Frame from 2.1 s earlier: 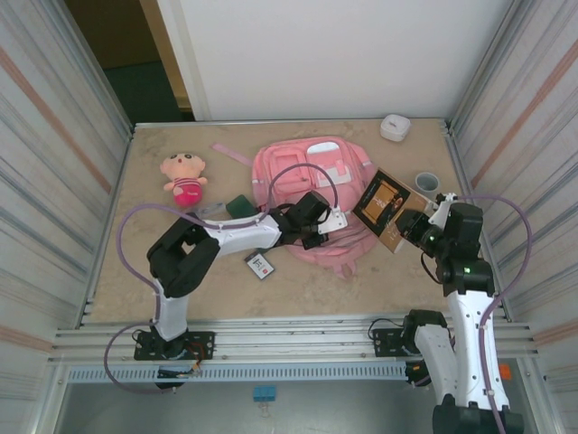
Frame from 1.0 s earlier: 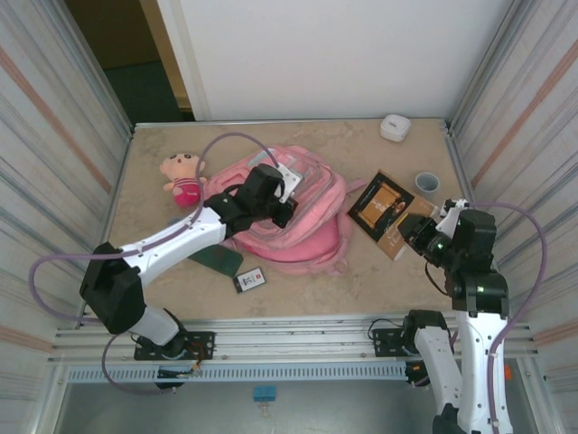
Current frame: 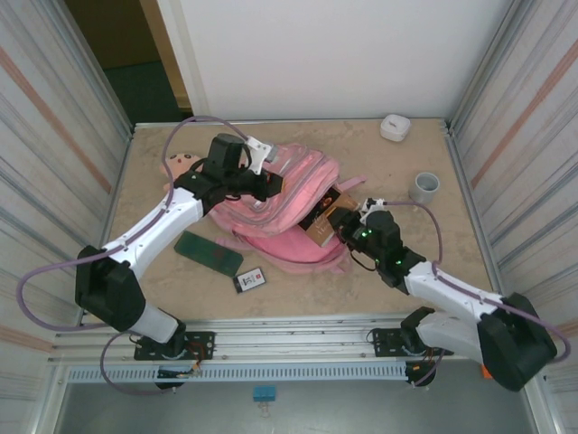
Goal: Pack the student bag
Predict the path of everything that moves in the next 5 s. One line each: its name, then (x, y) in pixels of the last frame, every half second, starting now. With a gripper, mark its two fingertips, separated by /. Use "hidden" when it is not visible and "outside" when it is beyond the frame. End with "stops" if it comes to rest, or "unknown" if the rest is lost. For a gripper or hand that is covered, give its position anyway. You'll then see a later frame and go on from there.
pink backpack: (284, 205) (284, 206) (282, 203) (282, 203) (286, 208) (286, 209) (286, 209) (286, 209) (291, 202) (296, 193) (296, 193)
robot's left gripper: (283, 181)/(284, 182) (288, 180)/(289, 180) (283, 174)/(284, 175) (282, 175)/(283, 175) (300, 211)/(301, 212) (304, 232)/(312, 240) (244, 199)/(263, 208) (227, 225)/(246, 230) (228, 228)/(246, 231) (237, 232)/(251, 235) (251, 237)/(260, 240)
robot's right gripper: (328, 211)/(329, 214) (300, 197)/(302, 200) (289, 192)/(293, 204) (310, 206)/(323, 229) (356, 221)/(379, 238) (341, 234)/(374, 232) (322, 249)/(340, 218) (317, 266)/(317, 233) (317, 241)/(317, 241) (328, 210)/(328, 209) (328, 209)/(329, 208)

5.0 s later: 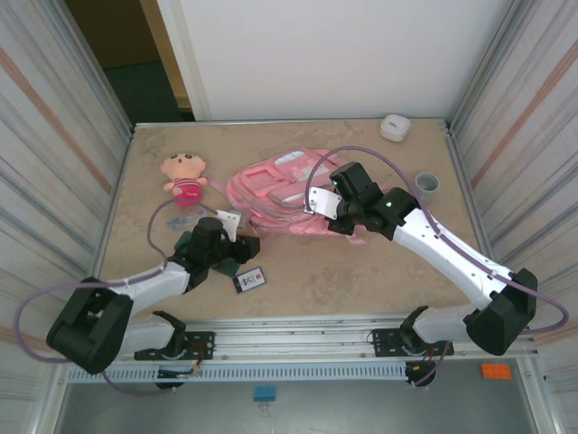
pink backpack: (296, 193) (296, 193) (297, 193) (300, 194) (302, 196) (302, 196) (299, 196) (295, 196) (293, 196) (293, 198) (295, 207)
robot's left gripper: (251, 237)/(260, 240) (263, 234)/(263, 234) (277, 244)/(277, 244) (238, 240)/(256, 247) (245, 231)/(262, 241) (256, 222)/(265, 229) (269, 230)/(270, 231) (289, 242)/(289, 243) (301, 245)/(301, 246) (314, 251)/(320, 266) (275, 216)/(287, 247)
robot's right gripper: (328, 209)/(329, 208) (328, 210)/(328, 209) (328, 212)/(328, 211) (335, 212)/(335, 211) (334, 214)/(335, 213) (335, 215)/(335, 214) (337, 214)/(338, 213) (331, 212)/(331, 212) (326, 218)/(326, 217) (327, 224)/(328, 223) (337, 238)/(337, 237)

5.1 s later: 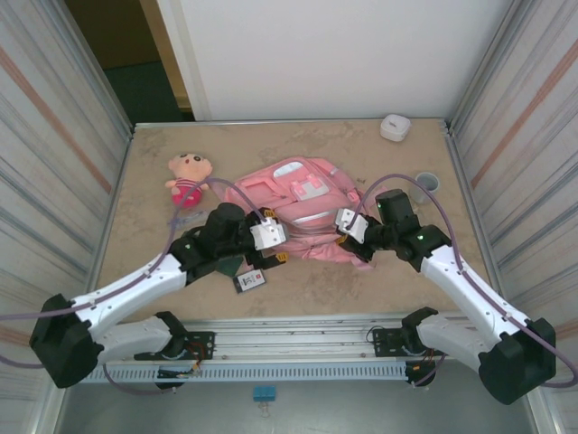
robot's left gripper: (277, 219)/(286, 251) (294, 237)/(294, 237) (304, 238)/(305, 239) (305, 237)/(305, 237) (306, 236)/(306, 237) (306, 236)/(306, 236) (300, 238)/(301, 239) (261, 231)/(281, 237) (248, 236)/(270, 232) (245, 205)/(266, 198) (250, 258)/(264, 246)
robot's right gripper: (337, 237)/(337, 236) (343, 234)/(343, 233) (350, 220)/(366, 209) (336, 238)/(351, 237) (318, 237)/(333, 238) (334, 233)/(336, 233) (349, 236)/(350, 236) (339, 256)/(339, 256) (320, 266)/(321, 266) (296, 263)/(297, 263) (281, 263)/(282, 263)

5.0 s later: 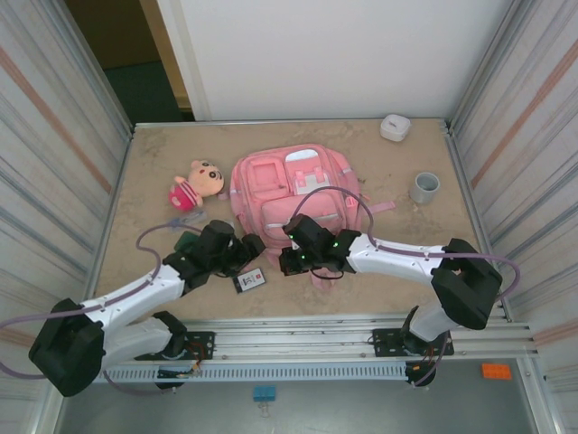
robot's left gripper: (250, 258)/(264, 246) (265, 248)/(267, 245) (255, 240)/(255, 239) (251, 237)/(267, 235) (274, 235)/(282, 259) (279, 248)/(279, 250) (274, 239)/(275, 254) (291, 244)/(292, 256) (286, 245)/(286, 246) (279, 234)/(283, 258) (303, 243)/(304, 253)
robot's right gripper: (281, 264)/(282, 264) (280, 264)/(281, 264) (298, 260)/(298, 260) (296, 263)/(297, 263) (293, 259)/(294, 259) (300, 253)/(301, 253) (313, 255)/(313, 255) (309, 257)/(309, 257) (327, 244)/(327, 245) (326, 248)/(326, 248) (320, 251)/(320, 251)

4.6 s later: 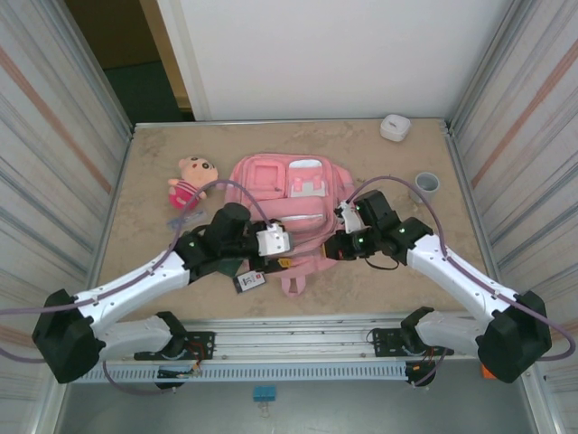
pink backpack: (290, 211) (289, 212) (290, 215) (293, 219) (297, 223) (297, 223) (295, 223) stops
robot's left gripper: (288, 233)/(291, 259) (303, 246)/(303, 248) (293, 249)/(293, 250) (292, 239)/(294, 264) (282, 225)/(285, 255) (297, 234)/(297, 254) (294, 235)/(294, 236) (286, 232)/(287, 232) (286, 232)/(286, 233) (286, 232)/(286, 232) (285, 226)/(285, 227)
robot's right gripper: (323, 251)/(323, 251) (322, 249)/(322, 249) (353, 224)/(353, 224) (360, 212)/(368, 216) (356, 220)/(369, 220) (350, 220)/(363, 218) (349, 219)/(367, 213) (344, 224)/(357, 210) (340, 216)/(345, 201) (338, 216)/(339, 214) (340, 210)/(340, 210)

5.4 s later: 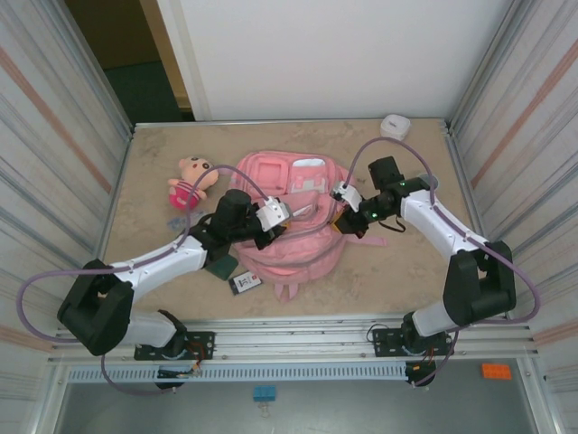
robot's left gripper: (287, 219)/(287, 220) (290, 217)/(290, 218) (292, 217)/(292, 218) (292, 215)/(292, 216) (298, 214)/(299, 215) (298, 214)/(299, 215) (298, 214)/(299, 214) (298, 212)/(299, 212) (299, 211)/(300, 212) (297, 212)/(298, 212) (299, 218)/(302, 223)
robot's right gripper: (332, 225)/(332, 225) (321, 235)/(321, 234) (323, 238)/(326, 236) (324, 235)/(324, 235) (305, 243)/(306, 242) (304, 243)/(306, 243) (307, 245)/(311, 244) (309, 244)/(309, 244) (289, 253)/(292, 252) (313, 222)/(326, 228) (315, 219)/(316, 220)

